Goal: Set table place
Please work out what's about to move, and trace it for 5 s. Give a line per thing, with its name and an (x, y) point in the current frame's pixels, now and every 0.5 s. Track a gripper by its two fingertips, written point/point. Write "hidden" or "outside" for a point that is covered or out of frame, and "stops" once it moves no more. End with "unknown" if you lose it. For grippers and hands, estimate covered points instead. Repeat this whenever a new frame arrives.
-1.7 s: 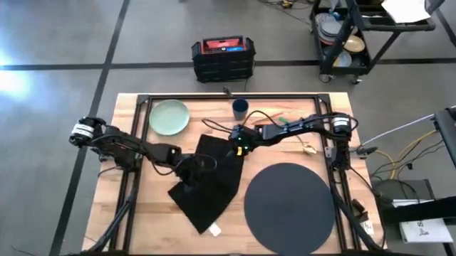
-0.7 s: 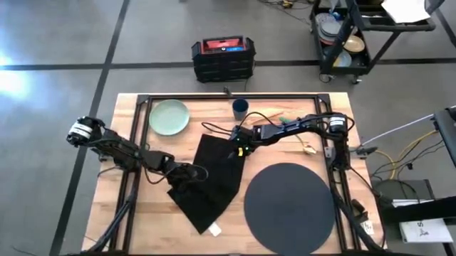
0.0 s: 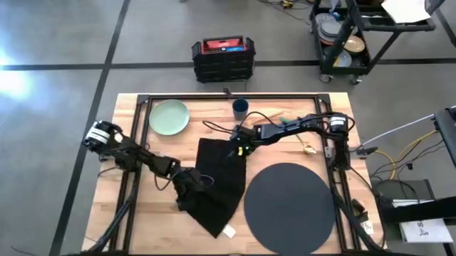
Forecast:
left gripper: (185, 206)/(187, 203) (186, 206)/(192, 201) (187, 207)/(194, 201) (186, 212)/(189, 210) (190, 224)/(193, 222) (192, 231)/(200, 228) (196, 212)/(207, 206) (200, 186)/(209, 181) (202, 167)/(208, 164) (201, 151)/(204, 150) (191, 160)/(198, 158)
right gripper: (229, 156)/(231, 158) (230, 154)/(232, 156) (230, 153)/(232, 155) (231, 155)/(233, 157) (233, 155)/(235, 157) (234, 148)/(238, 151) (240, 150)/(246, 156) (243, 160)/(249, 169) (242, 172)/(247, 182) (242, 181)/(245, 192) (240, 172)/(244, 183)

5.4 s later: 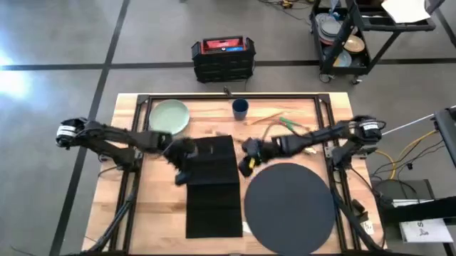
black cloth napkin: (212, 187) (212, 187) (212, 187) (212, 187) (212, 187) (209, 184) (209, 183) (209, 182) (209, 181) (212, 174) (213, 172)
left gripper: (186, 174)/(197, 169) (186, 181)/(195, 173) (187, 187)/(193, 178) (187, 193)/(191, 183) (190, 189)/(192, 186) (192, 181)/(193, 178) (192, 179)/(193, 176) (192, 178)/(193, 175) (192, 176)/(193, 174) (190, 169)/(192, 166) (188, 164)/(190, 162)
right gripper: (237, 160)/(242, 170) (236, 162)/(240, 172) (235, 165)/(239, 174) (234, 167)/(238, 176) (235, 173)/(237, 176) (234, 174)/(236, 177) (234, 174)/(236, 177) (234, 174)/(235, 177) (234, 174)/(235, 177) (234, 168)/(236, 171) (234, 164)/(236, 167)

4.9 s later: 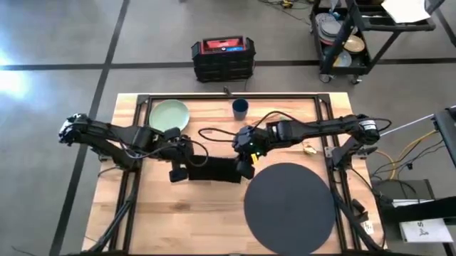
black cloth napkin: (214, 169) (209, 182) (214, 175) (215, 176) (216, 180) (215, 182) (209, 184) (194, 187) (179, 189) (169, 196) (158, 202)
left gripper: (190, 164)/(191, 161) (183, 168)/(185, 165) (190, 164)/(192, 161) (190, 171)/(193, 164) (191, 180)/(193, 177) (194, 183)/(196, 180) (193, 183)/(196, 181) (187, 180)/(190, 179) (181, 178)/(185, 176) (170, 185)/(173, 183) (158, 192)/(162, 191)
right gripper: (234, 164)/(236, 166) (234, 168)/(236, 171) (232, 164)/(234, 166) (230, 162)/(237, 167) (232, 173)/(235, 177) (235, 169)/(239, 176) (241, 166)/(245, 175) (249, 164)/(253, 174) (257, 161)/(261, 173) (262, 161)/(267, 172) (266, 160)/(272, 171)

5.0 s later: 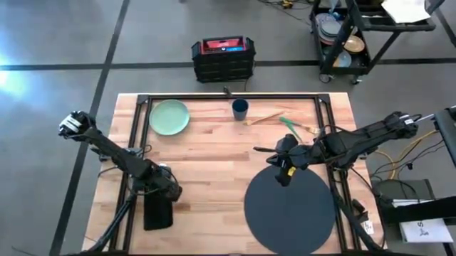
left gripper: (158, 192)/(162, 191) (157, 202)/(162, 199) (156, 212)/(163, 208) (156, 215)/(163, 210) (156, 212)/(162, 209) (157, 210)/(161, 207) (153, 215)/(157, 213) (152, 217)/(156, 215) (152, 220)/(159, 216) (151, 224)/(162, 217) (162, 210)/(174, 203)

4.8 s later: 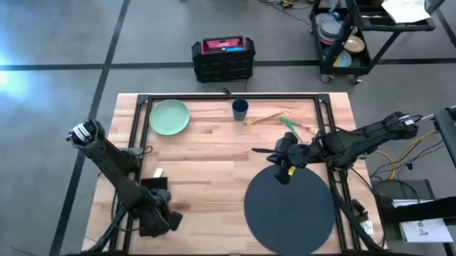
gold fork with green handle: (299, 125) (299, 125) (299, 125) (299, 125) (300, 126) (299, 132) (298, 136) (297, 137) (295, 140) stops
left gripper: (151, 226)/(164, 218) (179, 187)/(189, 179) (206, 148)/(213, 140) (229, 128)/(235, 119) (229, 133)/(236, 124) (228, 135)/(235, 127) (227, 136)/(234, 127) (227, 136)/(234, 128) (227, 136)/(234, 128) stops
right gripper: (266, 158)/(271, 169) (270, 143)/(275, 154) (273, 129)/(279, 138) (281, 111)/(289, 117) (286, 120)/(293, 124) (287, 129)/(292, 132) (289, 129)/(295, 133) (287, 121)/(294, 126) (279, 113)/(286, 118) (270, 107)/(278, 111) (268, 117)/(272, 119)

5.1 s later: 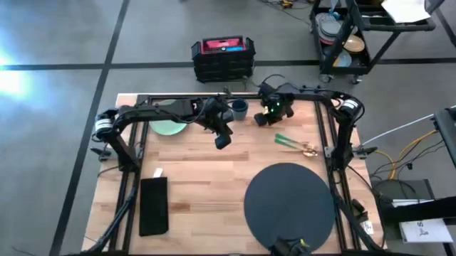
gold fork with green handle: (294, 142) (294, 142) (294, 142) (294, 142) (294, 142) (293, 141) (290, 133) (263, 141) (229, 160) (216, 171) (216, 174)
gold spoon with green handle: (296, 147) (296, 147) (296, 147) (296, 147) (296, 147) (292, 150) (283, 151) stops
slim gold knife: (266, 118) (261, 128) (261, 128) (261, 128) (261, 128) (261, 126) (263, 123) stops
left gripper: (224, 139)/(232, 131) (224, 139)/(232, 131) (224, 141)/(231, 133) (222, 144)/(230, 137) (221, 147)/(229, 141) (221, 147)/(229, 141) (221, 146)/(229, 140) (224, 128)/(228, 122) (224, 122)/(227, 117) (218, 130)/(222, 125) (211, 140)/(217, 134)
right gripper: (268, 119)/(271, 122) (266, 126)/(269, 128) (275, 125)/(282, 130) (285, 133)/(291, 139) (293, 141)/(298, 146) (292, 141)/(294, 143) (291, 135)/(293, 137) (266, 142)/(268, 145) (234, 162)/(236, 164) (222, 173)/(224, 175) (222, 175)/(224, 177)

